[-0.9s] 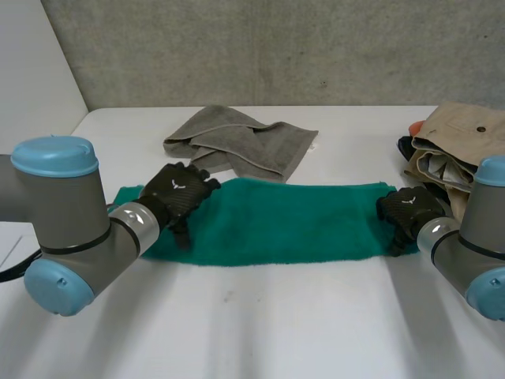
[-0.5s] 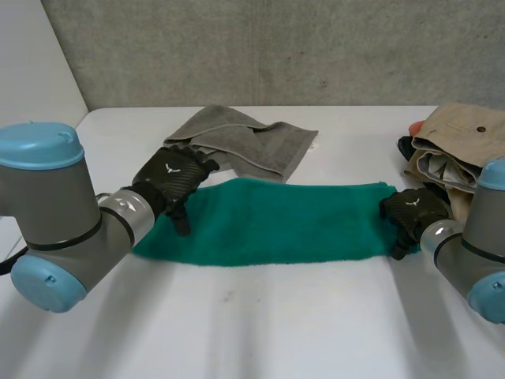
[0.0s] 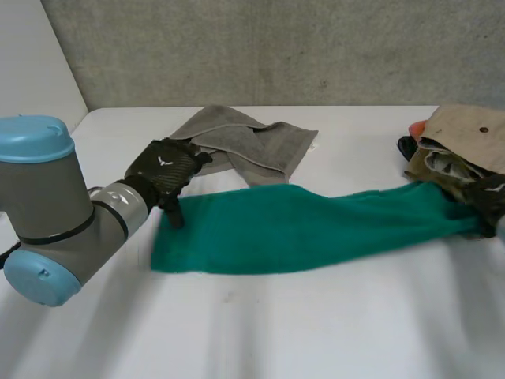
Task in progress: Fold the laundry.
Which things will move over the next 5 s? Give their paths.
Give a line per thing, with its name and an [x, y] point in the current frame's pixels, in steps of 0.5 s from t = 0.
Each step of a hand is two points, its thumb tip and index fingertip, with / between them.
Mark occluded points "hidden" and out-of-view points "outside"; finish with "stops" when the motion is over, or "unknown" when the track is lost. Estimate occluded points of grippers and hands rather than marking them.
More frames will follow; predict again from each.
green towel: [298, 227] [258, 223] [230, 240] [240, 237] [227, 245] [216, 250] [211, 251] [205, 252] [202, 247] [205, 216] [213, 175]
left robot hand: [178, 226]/[210, 159] [132, 182]/[152, 107] [153, 192]/[174, 120] [200, 217]/[220, 148] [211, 218]/[229, 148] [219, 221]/[243, 148] [221, 226]/[267, 150] [223, 230]/[291, 151] [219, 230]/[299, 158] [212, 220]/[293, 148] [209, 209]/[285, 124]
right robot hand: [478, 235]/[464, 211] [261, 205]/[231, 171] [263, 239]/[227, 176] [321, 245]/[310, 212] [301, 233]/[287, 176] [278, 236]/[262, 168] [250, 261]/[231, 204] [223, 285]/[200, 239] [209, 276]/[189, 233] [215, 229]/[199, 190] [226, 186]/[213, 156]

